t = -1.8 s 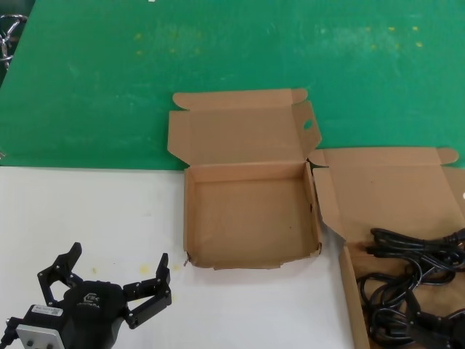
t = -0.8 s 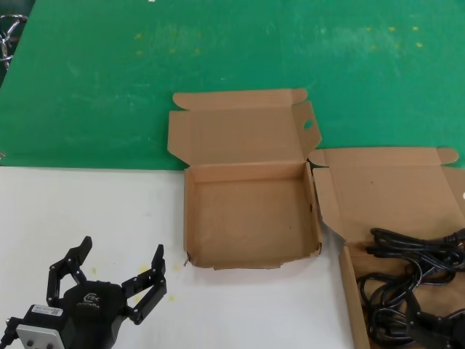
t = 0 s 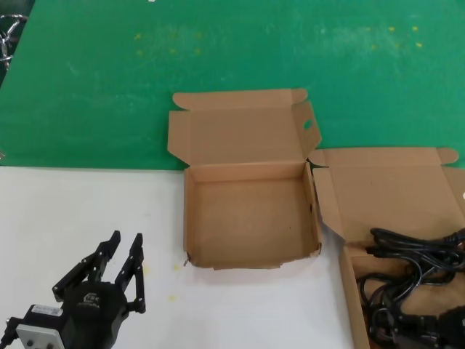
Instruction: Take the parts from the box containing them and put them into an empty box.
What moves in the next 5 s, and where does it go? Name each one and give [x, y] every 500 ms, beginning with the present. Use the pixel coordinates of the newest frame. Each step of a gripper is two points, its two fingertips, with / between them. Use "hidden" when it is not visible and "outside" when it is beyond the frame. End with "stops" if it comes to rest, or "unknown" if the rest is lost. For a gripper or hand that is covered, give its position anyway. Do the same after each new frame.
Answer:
bundled black power cord: [420, 249] [420, 249] [420, 249] [420, 249] [420, 249] [420, 248] [419, 247] [423, 246] [426, 253] [423, 262] [423, 267]
loosely coiled black power cord: [398, 286] [398, 286] [398, 286] [398, 286] [398, 286] [398, 286] [397, 284] [401, 279] [405, 288] [405, 293] [407, 292]
left gripper: [117, 230]/[139, 233] [126, 233]/[132, 233] stops
right gripper: [384, 296]/[464, 269] [386, 309]/[447, 252] [399, 303]/[436, 232] [412, 298]/[426, 218] [419, 292]/[419, 215] [411, 276]/[411, 213] [406, 258]/[405, 228] [410, 249]/[408, 235] [415, 254]/[414, 243] [415, 266]/[414, 248] [422, 294]/[420, 250]

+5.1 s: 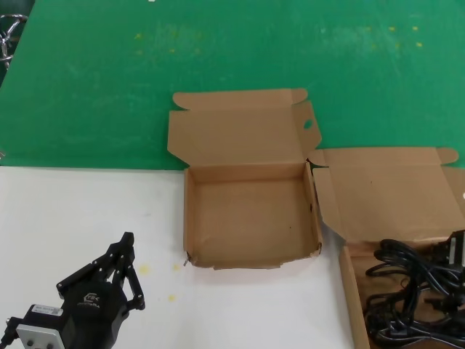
right gripper: [424, 300]/[421, 250] [425, 294]/[423, 255] [426, 288]/[424, 260] [428, 284]/[427, 263] [432, 281]/[431, 265] [433, 292]/[432, 261] [433, 311]/[433, 256] [431, 312]/[430, 257] [429, 300]/[428, 260] [427, 288]/[426, 263] [424, 272]/[423, 259]

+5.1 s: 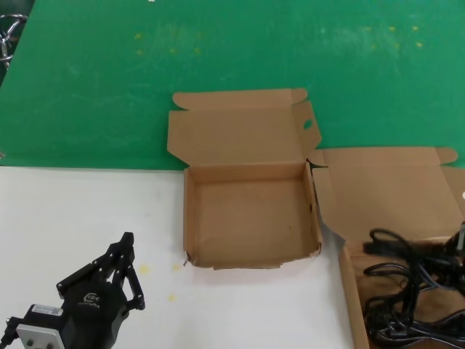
bundled black power cord: [417, 257] [392, 202] [329, 173] [314, 173] [298, 173] [282, 176] [265, 194] [256, 205] stops
left gripper: [126, 233]/[132, 233] [126, 233]/[132, 233] [126, 233]/[132, 233] [126, 233]/[132, 233] [126, 233]/[132, 233] [126, 233]/[132, 233] [126, 233]/[132, 233] [126, 233]/[132, 233] [126, 232]/[133, 233] [118, 232]/[139, 235] [99, 234]/[149, 240]
right gripper: [422, 265]/[421, 252] [402, 205]/[401, 194] [339, 176]/[338, 165] [322, 176]/[321, 165] [305, 177]/[305, 166] [291, 179]/[291, 164] [289, 188]/[292, 158] [286, 181]/[301, 134] [287, 168]/[318, 105] [280, 177]/[319, 108] [266, 196]/[313, 130]

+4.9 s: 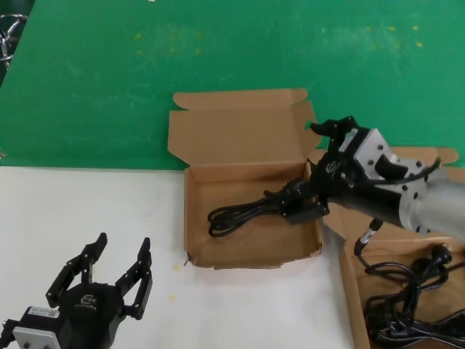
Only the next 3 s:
left gripper: [103, 233]/[147, 238] [81, 240]/[155, 248] [69, 246]/[155, 255] [64, 248]/[153, 257] stops
right gripper: [264, 193]/[310, 126] [274, 209]/[325, 149] [297, 220]/[365, 177] [352, 250]/[428, 227] [398, 281]/[464, 269] stops

